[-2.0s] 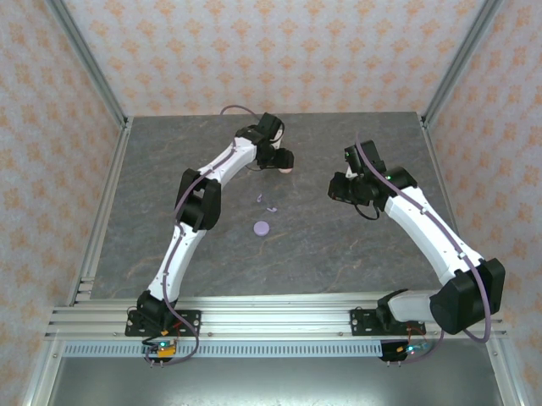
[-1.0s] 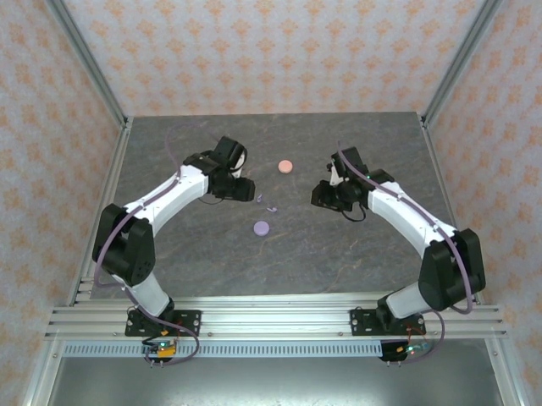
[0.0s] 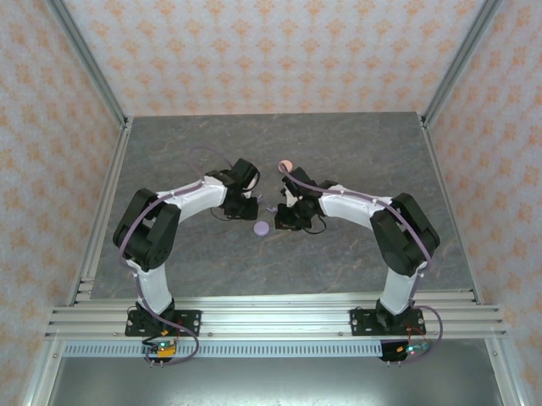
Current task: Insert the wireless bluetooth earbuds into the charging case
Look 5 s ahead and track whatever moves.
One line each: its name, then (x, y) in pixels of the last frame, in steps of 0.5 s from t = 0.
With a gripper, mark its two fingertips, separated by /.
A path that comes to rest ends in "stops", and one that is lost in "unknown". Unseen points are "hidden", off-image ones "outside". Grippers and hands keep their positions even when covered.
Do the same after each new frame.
robot's left gripper: (248, 216)/(253, 217) (250, 223)/(254, 223) (247, 231)/(252, 231) (247, 226)/(251, 226) (247, 223)/(249, 223) (251, 226)/(253, 226) (250, 230)/(252, 230) (247, 228)/(251, 228) (241, 226)/(251, 224) (247, 230)/(257, 228) (250, 232)/(260, 229)

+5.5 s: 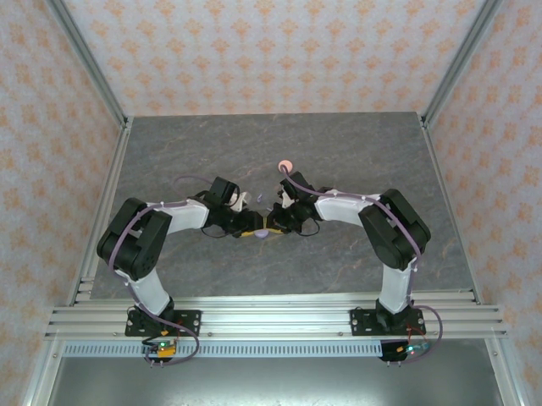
purple charging case: (262, 231) (263, 230) (264, 225) (266, 214) (268, 191) (272, 187) (274, 188) (274, 187) (273, 188) stops
robot's left gripper: (255, 232)/(264, 228) (258, 231)/(264, 228) (260, 228)/(264, 226) (261, 214)/(264, 213) (263, 192)/(266, 192) (268, 187)/(270, 187) (270, 188)/(273, 188) (270, 187)/(274, 188) (271, 191)/(276, 191) stops
robot's right gripper: (268, 228)/(270, 229) (268, 228)/(270, 229) (270, 225)/(274, 227) (283, 208)/(288, 210) (285, 192)/(293, 195) (280, 186)/(287, 187) (277, 186)/(282, 187) (278, 186)/(280, 187) stops

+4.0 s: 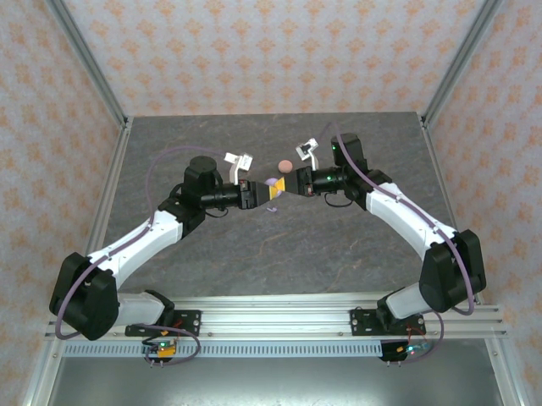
purple charging case: (273, 188) (273, 190) (274, 192) (271, 189) (272, 191) (275, 194) (277, 196) (274, 197) (267, 199) (257, 202) (255, 203)
robot's left gripper: (271, 191)/(276, 191) (272, 193)/(276, 194) (273, 194)/(275, 195) (269, 191)/(272, 193) (272, 193)/(274, 196) (275, 196)/(277, 199) (275, 198)/(277, 201) (274, 200)/(276, 203) (264, 201)/(267, 204) (254, 205)/(257, 208) (254, 205)/(257, 208)
robot's right gripper: (277, 187)/(279, 187) (276, 189)/(278, 190) (276, 190)/(281, 191) (288, 187)/(299, 187) (282, 196)/(293, 194) (282, 195)/(293, 194) (284, 191)/(297, 189) (292, 184)/(307, 183) (296, 190)/(309, 191) (279, 214)/(282, 215) (272, 218)/(273, 218)

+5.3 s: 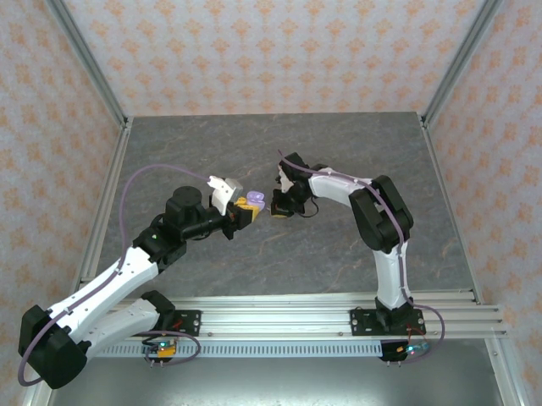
purple earbud: (272, 209) (271, 209) (271, 208) (270, 208) (270, 208) (270, 208) (270, 208) (270, 208) (270, 208) (274, 210) (286, 213)
robot's right gripper: (273, 215)/(274, 215) (276, 210)/(276, 210) (274, 207)/(275, 207) (273, 205)/(274, 205) (271, 201)/(276, 201) (267, 199)/(277, 199) (266, 203)/(275, 204) (263, 204)/(272, 204) (265, 205)/(273, 205) (268, 205)/(273, 205) (279, 209)/(283, 208)

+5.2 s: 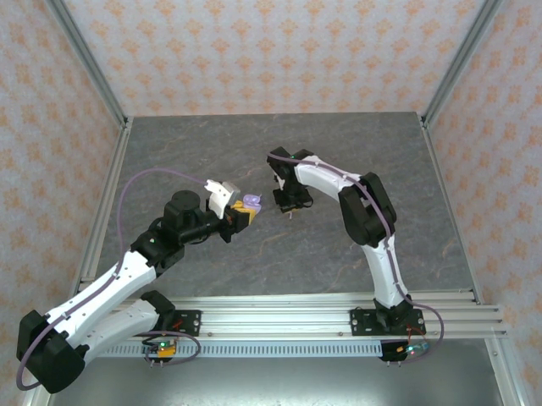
purple charging case: (251, 206) (251, 206) (251, 206) (251, 206) (255, 210) (263, 214) (272, 211) (279, 207) (279, 202) stops
purple earbud: (290, 215) (291, 215) (292, 215) (290, 216) (296, 217) (294, 209) (288, 193) (286, 190) (285, 192) stops
robot's left gripper: (250, 208)/(253, 211) (249, 209)/(252, 212) (249, 209)/(252, 212) (249, 209)/(252, 212) (254, 212)/(257, 214) (261, 217)/(264, 218) (271, 214)/(274, 216) (278, 210)/(281, 211) (279, 205)/(282, 206) stops
robot's right gripper: (287, 211)/(291, 210) (286, 212)/(296, 210) (286, 212)/(294, 211) (287, 212)/(292, 211) (292, 213)/(297, 213) (291, 203)/(296, 205) (285, 186)/(290, 187) (284, 182)/(288, 184) (282, 184)/(287, 186) stops

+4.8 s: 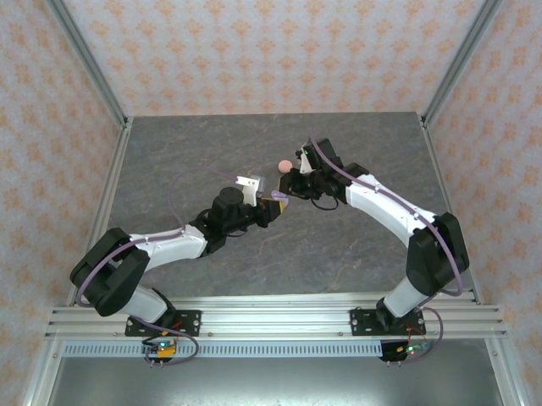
purple charging case: (279, 200) (279, 200) (279, 199) (279, 197) (276, 192) (263, 200) (246, 199) (239, 201) stops
purple earbud: (283, 195) (283, 195) hidden hidden hidden (268, 200) (250, 199) (243, 202) stops
robot's left gripper: (278, 202)/(281, 203) (278, 201)/(281, 202) (278, 199)/(282, 199) (278, 198)/(281, 199) (276, 194)/(279, 196) (262, 202)/(265, 204) (244, 201)/(248, 204) (237, 204)/(241, 206) stops
robot's right gripper: (280, 188)/(285, 190) (280, 188)/(285, 189) (280, 187)/(285, 188) (278, 190)/(287, 192) (280, 187)/(293, 189) (300, 177)/(314, 180) (279, 189)/(289, 192) (255, 187)/(256, 187) (253, 192)/(253, 192) (257, 193)/(257, 194) (268, 201)/(268, 201)

